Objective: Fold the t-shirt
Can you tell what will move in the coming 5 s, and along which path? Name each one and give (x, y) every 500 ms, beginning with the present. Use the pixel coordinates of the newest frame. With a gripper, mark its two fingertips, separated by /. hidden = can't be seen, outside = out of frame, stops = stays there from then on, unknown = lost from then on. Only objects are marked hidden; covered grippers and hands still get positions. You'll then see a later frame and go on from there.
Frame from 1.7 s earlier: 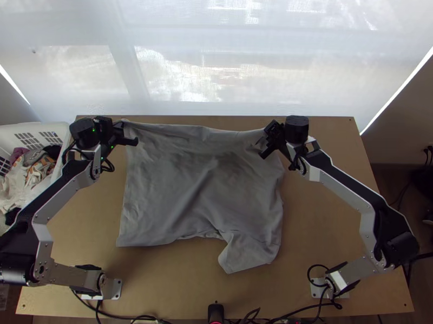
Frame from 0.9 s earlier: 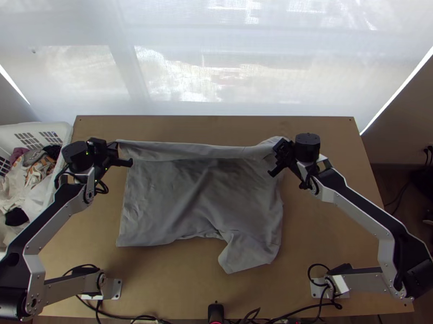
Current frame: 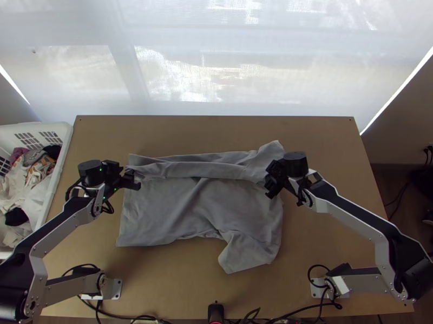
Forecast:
robot's left gripper: (124, 168)/(136, 171) (119, 192)/(134, 198) (113, 220)/(128, 227) (111, 214)/(126, 219) (110, 230)/(125, 235) (112, 239)/(126, 245) (119, 242)/(125, 244) (124, 239)/(124, 239) (123, 234)/(123, 234) (123, 232)/(123, 232) (123, 230)/(123, 230)
robot's right gripper: (265, 175)/(278, 159) (277, 174)/(295, 155) (286, 182)/(306, 162) (287, 188)/(306, 168) (288, 192)/(308, 171) (289, 191)/(308, 170) (290, 192)/(310, 171) (279, 219)/(292, 192) (258, 264)/(256, 232) (229, 276)/(224, 245) (224, 282)/(218, 252)

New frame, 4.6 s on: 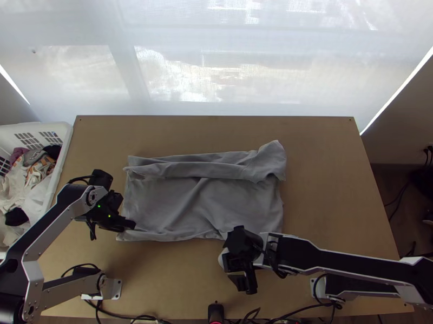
grey t-shirt: (205, 200) (205, 200) (205, 200) (205, 200) (205, 195) (206, 189) (205, 185) (203, 182) (203, 180) (204, 178) (204, 176)
robot's left gripper: (123, 232)/(123, 232) (123, 230)/(123, 230) (122, 229)/(122, 229) (121, 229)/(121, 229) (117, 224)/(117, 224) (112, 212)/(112, 212) (97, 189)/(97, 189) (97, 165)/(97, 165) (104, 160)/(104, 160) (112, 157)/(112, 157) (118, 154)/(118, 154)
robot's right gripper: (227, 278)/(221, 248) (224, 282)/(219, 253) (225, 265)/(224, 255) (229, 250)/(228, 250) (247, 218)/(247, 217) (264, 201)/(264, 200) (255, 205)/(255, 205) (242, 198)/(242, 197) (247, 181)/(247, 181) (248, 166)/(248, 166) (247, 154)/(247, 154)

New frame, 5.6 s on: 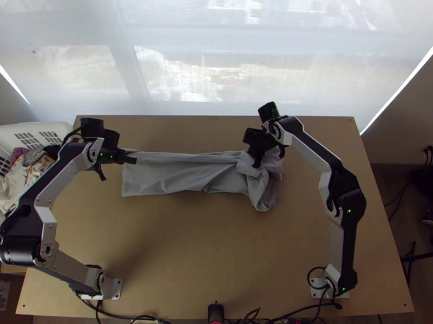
robot's left gripper: (125, 156)/(125, 156) (122, 154)/(136, 158) (118, 154)/(139, 160) (138, 163)/(157, 172) (141, 170)/(158, 179) (141, 174)/(158, 182) (141, 174)/(157, 182) (138, 174)/(155, 183) (132, 178)/(149, 186) (127, 178)/(144, 186) (117, 167)/(136, 174)
robot's right gripper: (247, 152)/(247, 152) (245, 157)/(252, 139) (249, 152)/(260, 131) (239, 188)/(246, 164) (244, 188)/(251, 168) (262, 166)/(272, 148) (266, 156)/(278, 137) (257, 167)/(268, 148) (270, 158)/(283, 141) (278, 151)/(293, 136) (266, 153)/(282, 134)

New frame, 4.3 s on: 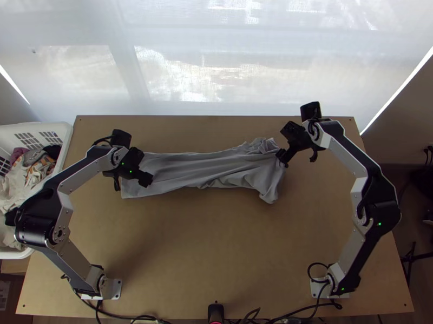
grey t-shirt: (206, 171) (204, 173) (204, 173) (204, 173) (204, 173) (203, 172) (201, 169) (201, 165) (210, 164) (220, 163) (232, 164)
robot's left gripper: (130, 179)/(146, 187) (120, 171)/(138, 179) (111, 169)/(130, 174) (114, 168)/(133, 173) (125, 172)/(132, 173) (130, 166)/(131, 167) (138, 148)/(138, 148) (154, 134)/(154, 134) (173, 133)/(173, 134) (200, 131)/(201, 131) (233, 137)/(233, 137)
robot's right gripper: (276, 154)/(290, 139) (274, 150)/(290, 132) (258, 160)/(273, 141) (249, 175)/(262, 154) (246, 179)/(257, 158) (245, 178)/(256, 159) (244, 185)/(254, 167) (245, 189)/(255, 171) (255, 173)/(267, 153) (278, 163)/(295, 141) (294, 167)/(314, 146)

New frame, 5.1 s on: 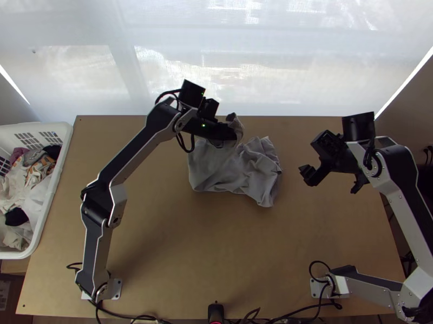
grey t-shirt: (234, 164) (239, 169) (240, 168) (240, 167) (241, 168) (241, 170) (240, 171) (240, 171) (241, 170) (243, 170) (245, 170)
robot's left gripper: (239, 140)/(240, 140) (264, 162)/(264, 162) (264, 156)/(264, 156) (250, 139)/(250, 138) (262, 153)/(267, 152) (253, 137)/(270, 134) (196, 138)/(214, 139) (181, 147)/(200, 149) (185, 151)/(204, 156) (190, 154)/(208, 160) (191, 155)/(210, 161)
robot's right gripper: (297, 169)/(317, 148) (307, 180)/(329, 160) (311, 188)/(333, 169) (311, 191)/(333, 172) (311, 188)/(333, 169) (306, 185)/(327, 165) (253, 161)/(266, 138) (235, 165)/(244, 145) (249, 155)/(250, 155) (264, 158)/(264, 158) (268, 189)/(272, 182)

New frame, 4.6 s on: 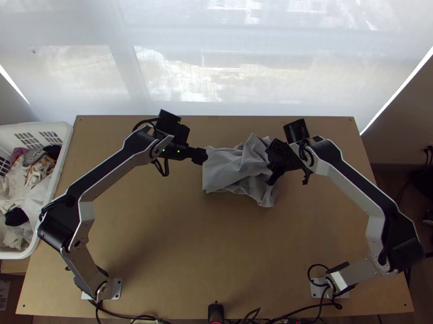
grey t-shirt: (244, 170) (245, 170) (246, 171) (247, 171) (247, 171) (247, 171) (247, 171) (247, 171) (249, 169) (274, 159) (315, 150)
robot's left gripper: (190, 154)/(209, 160) (191, 155)/(210, 160) (198, 150)/(216, 156) (214, 155)/(232, 162) (212, 160)/(228, 166) (199, 150)/(217, 155) (188, 134)/(208, 141) (157, 128)/(179, 136) (132, 130)/(156, 138) (110, 134)/(136, 141) (101, 139)/(127, 145)
robot's right gripper: (266, 165)/(266, 165) (269, 190)/(276, 179) (259, 165)/(273, 145) (244, 164)/(256, 145) (263, 167)/(276, 151) (266, 165)/(281, 149) (246, 168)/(258, 148) (231, 183)/(239, 163) (240, 181)/(249, 163) (265, 168)/(277, 153) (302, 154)/(318, 143)

